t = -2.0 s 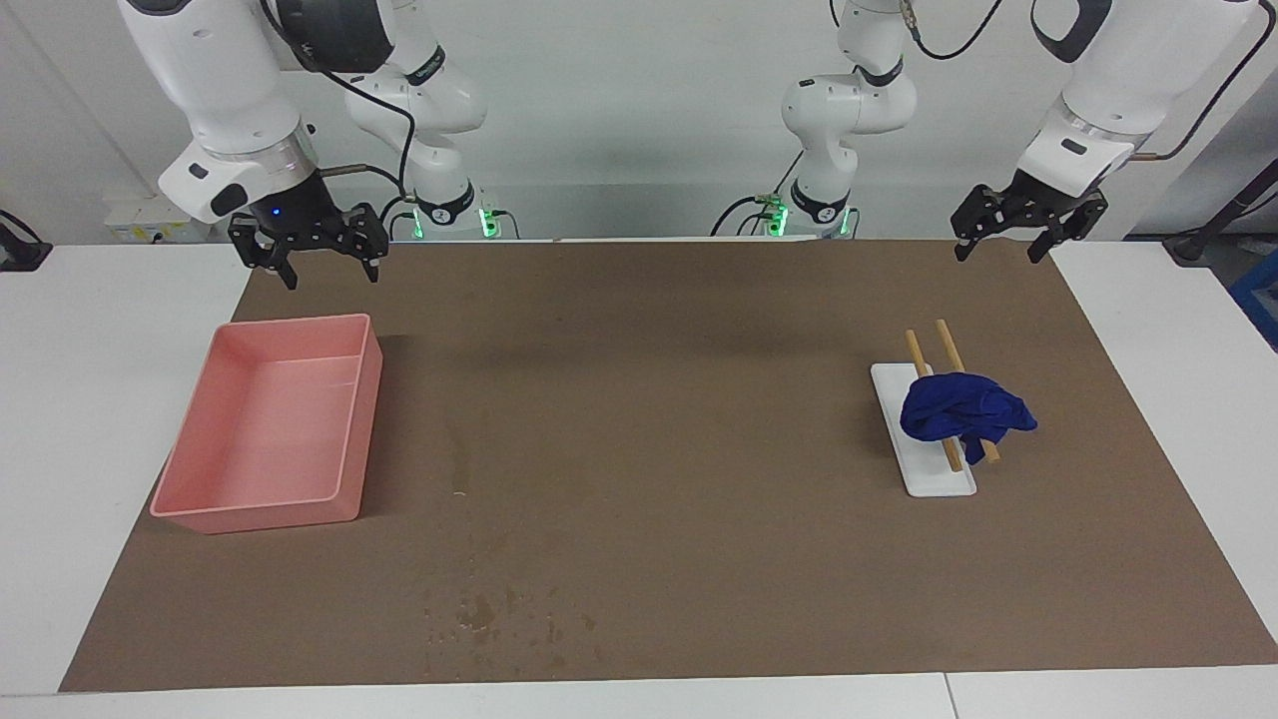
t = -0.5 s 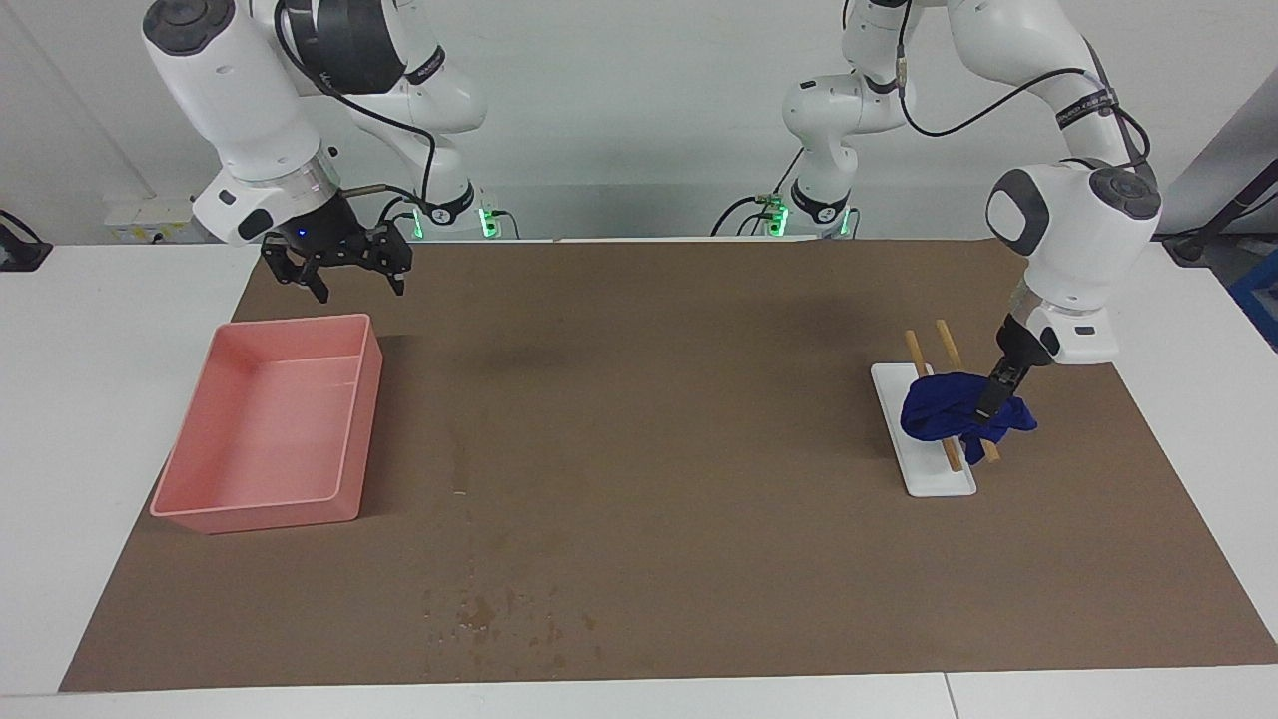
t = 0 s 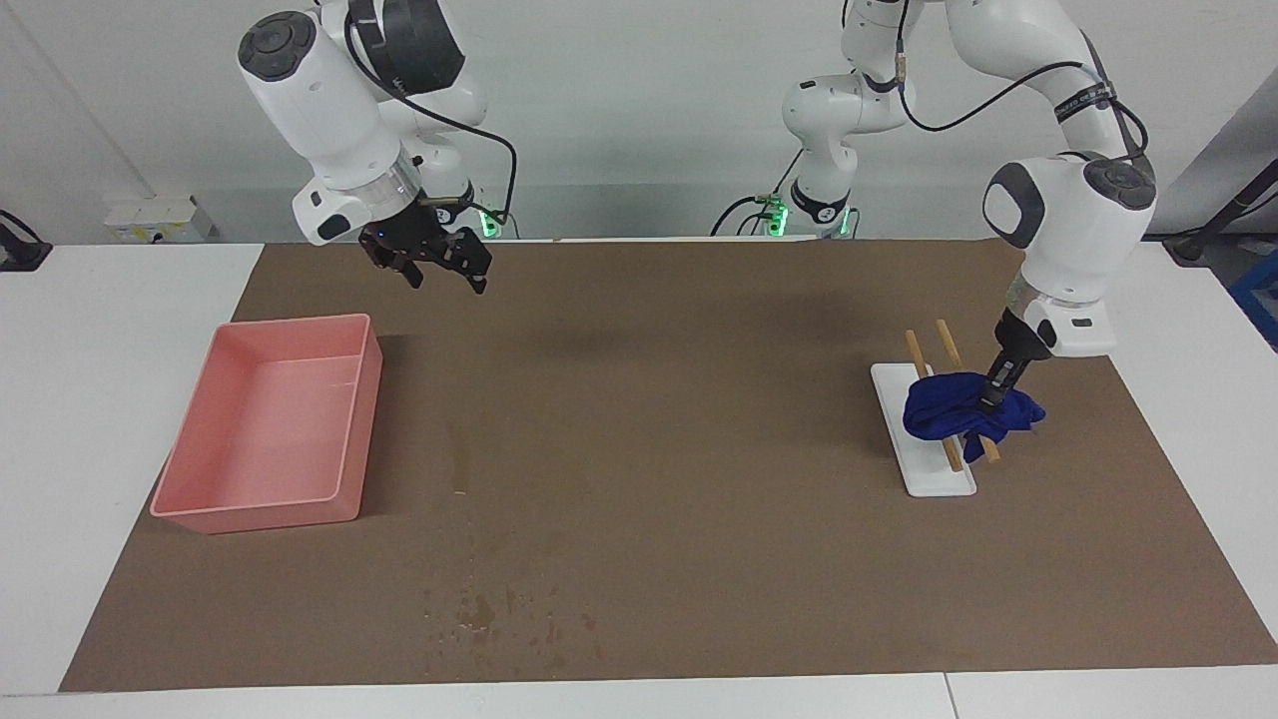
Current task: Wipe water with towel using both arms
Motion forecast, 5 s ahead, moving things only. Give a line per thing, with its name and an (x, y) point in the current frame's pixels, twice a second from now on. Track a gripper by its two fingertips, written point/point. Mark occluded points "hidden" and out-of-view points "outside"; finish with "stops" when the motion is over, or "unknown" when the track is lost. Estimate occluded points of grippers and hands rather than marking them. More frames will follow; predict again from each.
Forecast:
dark blue towel: (968, 411) (971, 404) (934, 386) (764, 337) (672, 295) (647, 277) (636, 274) (633, 275) (630, 271) (603, 276) (528, 308)
robot's left gripper: (990, 410)/(997, 400) (998, 402)/(1000, 393) (968, 375)/(960, 365) (779, 334)/(776, 322) (685, 290)/(684, 279) (654, 269)/(654, 258) (643, 262)/(643, 251) (640, 262)/(639, 252) (668, 284)/(664, 247) (761, 320)/(782, 298) (847, 332)/(901, 320)
robot's right gripper: (419, 285)/(478, 289) (476, 270)/(522, 285) (539, 265)/(570, 290) (588, 263)/(599, 297) (620, 263)/(624, 301) (639, 263)/(643, 301) (640, 272)/(645, 302) (642, 287)/(645, 296) (645, 285)/(649, 291) (583, 294)/(591, 298) (493, 331)/(504, 329)

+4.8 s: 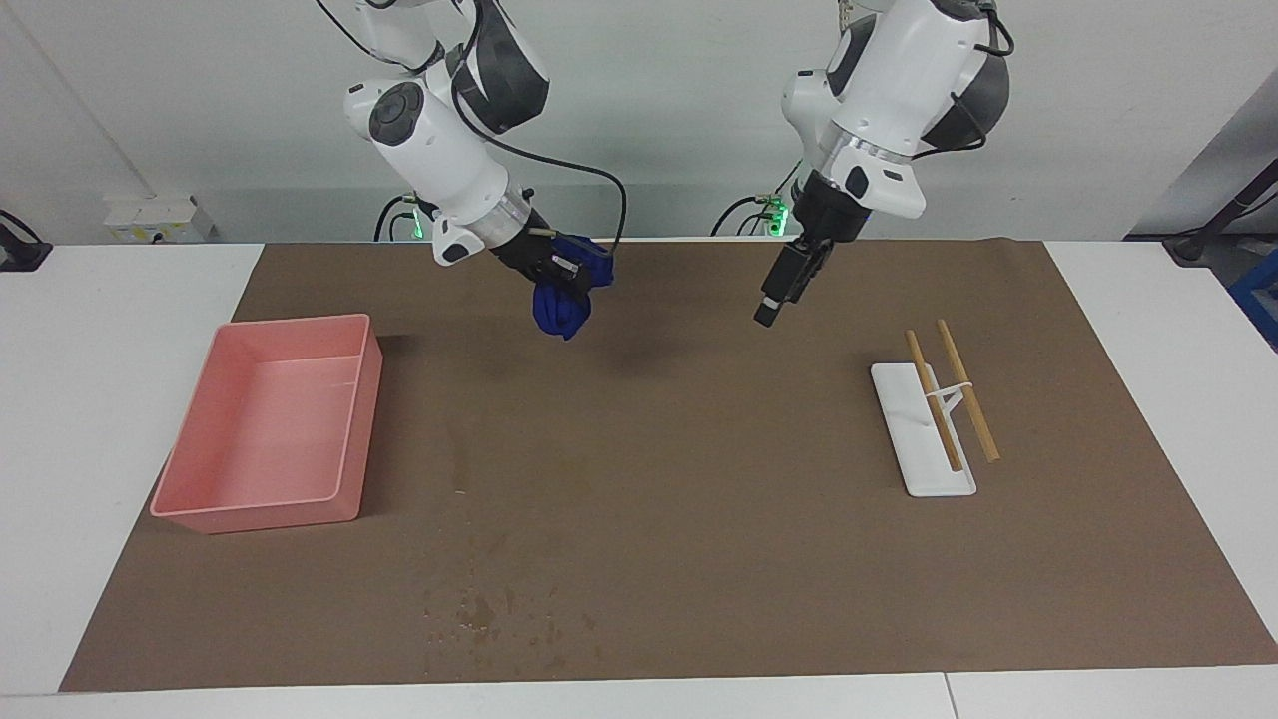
dark blue towel: (569, 286) (479, 335) (450, 403) (451, 430) (453, 461) (458, 494) (467, 510) (470, 505) (467, 469) (479, 451) (481, 474)
robot's left gripper: (811, 331)/(847, 315) (883, 309)/(946, 306) (930, 268)/(999, 269) (938, 273)/(1006, 275) stops
robot's right gripper: (538, 311)/(548, 311) (468, 356)/(480, 353) (447, 407)/(458, 403) (446, 430)/(457, 426) (445, 459)/(456, 454) (450, 493)/(461, 489) (467, 517)/(478, 512) (463, 492)/(473, 487) (471, 447)/(477, 446) (491, 435)/(497, 434) (493, 473)/(499, 472)

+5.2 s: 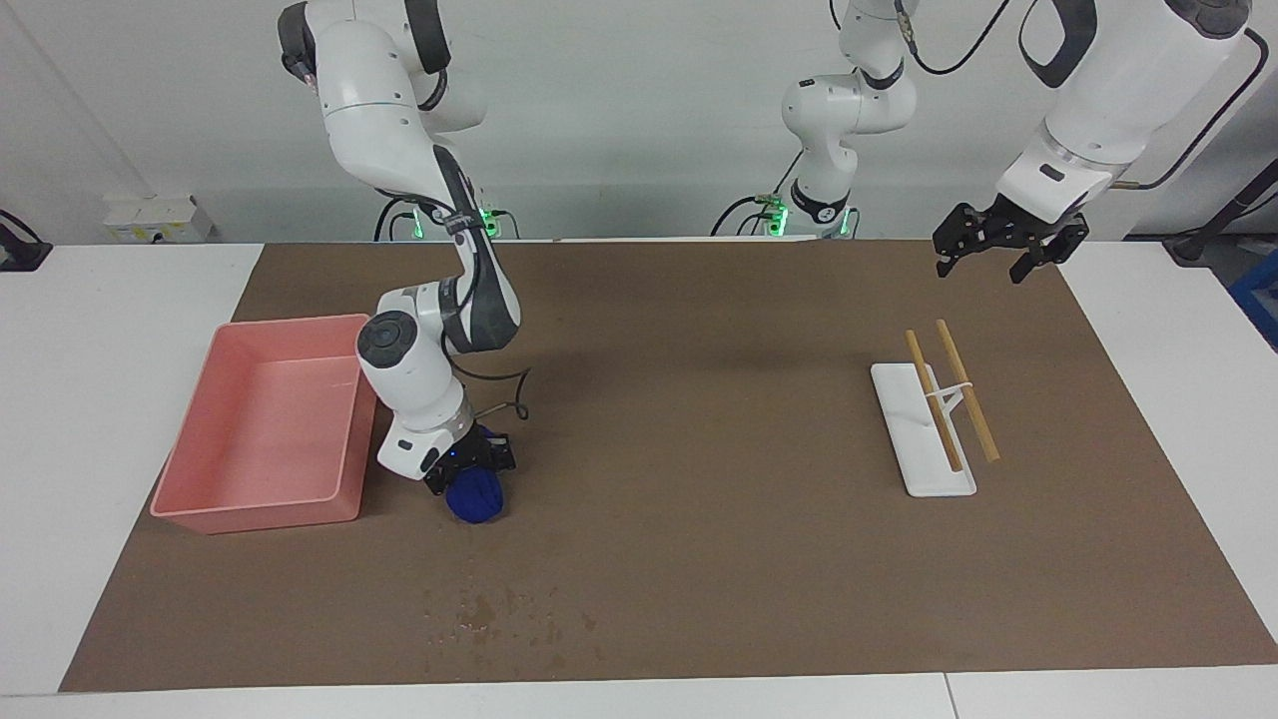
dark blue towel: (475, 489) (471, 510) (476, 521) (487, 517) (499, 510) (485, 516) (425, 497) (377, 442) (333, 415) (285, 409) (307, 440)
robot's right gripper: (481, 488)/(487, 486) (471, 513)/(477, 510) (478, 527)/(483, 525) (512, 514)/(517, 513) (516, 512)/(521, 510) (479, 522)/(485, 520) (425, 507)/(430, 504) (359, 426)/(366, 423) (269, 382)/(276, 379) (257, 406)/(272, 400) (222, 382)/(293, 353)

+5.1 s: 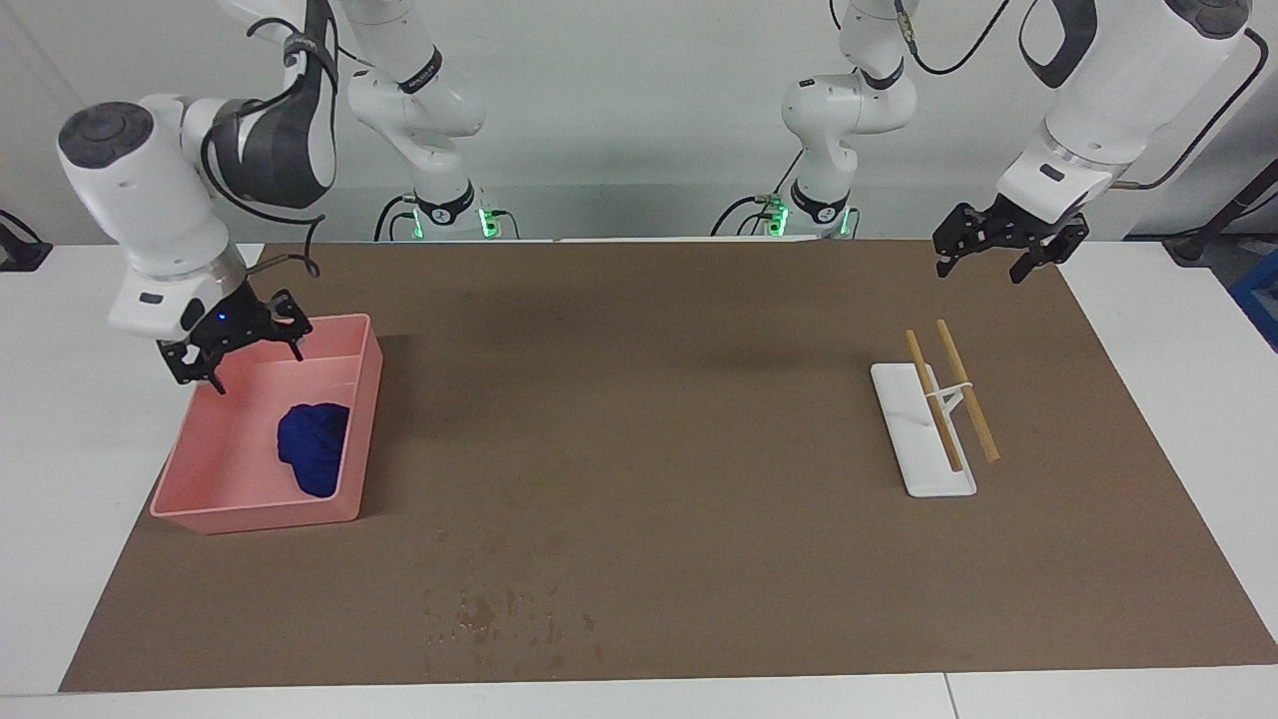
robot's right gripper: (216, 369)/(290, 339) (216, 246)/(299, 226) (279, 240)/(358, 228) (329, 259)/(404, 248) (337, 263)/(411, 252) (332, 267)/(407, 259) (334, 271)/(409, 262) (325, 279)/(400, 272) (324, 279)/(398, 271) (318, 278)/(392, 271) (305, 270)/(380, 264)

